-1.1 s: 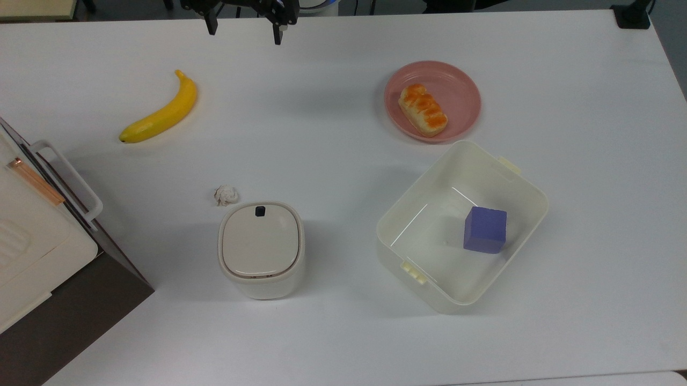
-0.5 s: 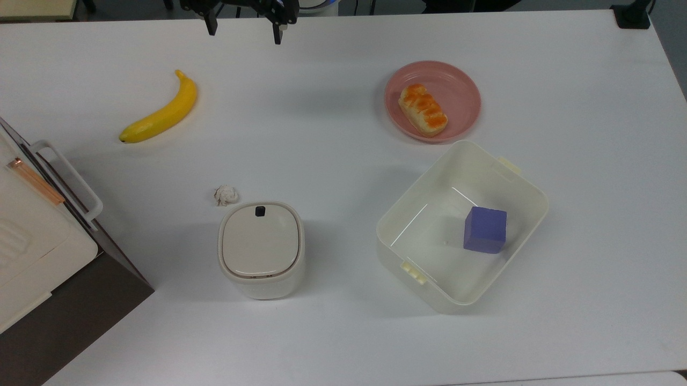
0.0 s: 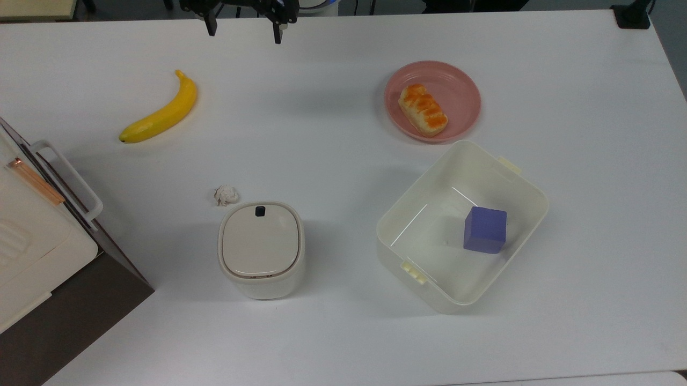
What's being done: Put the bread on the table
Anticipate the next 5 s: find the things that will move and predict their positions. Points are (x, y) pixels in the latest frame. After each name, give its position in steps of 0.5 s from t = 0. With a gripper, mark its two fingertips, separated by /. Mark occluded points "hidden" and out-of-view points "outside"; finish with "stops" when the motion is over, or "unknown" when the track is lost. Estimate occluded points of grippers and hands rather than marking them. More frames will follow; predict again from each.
bread roll with orange top: (423, 109) (423, 109) (423, 109) (423, 109) (423, 109) (423, 109) (421, 110) (417, 111) (423, 101) (391, 93) (332, 111)
gripper: (216, 31)/(276, 39) (225, 35)/(283, 42) (311, 67)/(361, 68) (373, 58)/(417, 58) (386, 72)/(423, 73) (413, 93)/(447, 89) (407, 103)/(439, 99) (412, 109)/(419, 108) (419, 98)/(423, 97) (385, 91)/(388, 90) (328, 106)/(332, 105)

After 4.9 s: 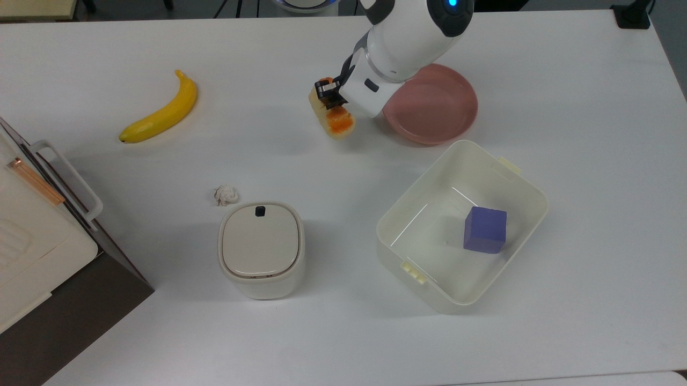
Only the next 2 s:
bread roll with orange top: (332, 108) (328, 123) (282, 119) stops
gripper: (329, 104)/(333, 103) (318, 108)/(344, 105) (256, 90)/(308, 97) (218, 50)/(276, 60) (206, 28)/(265, 37)

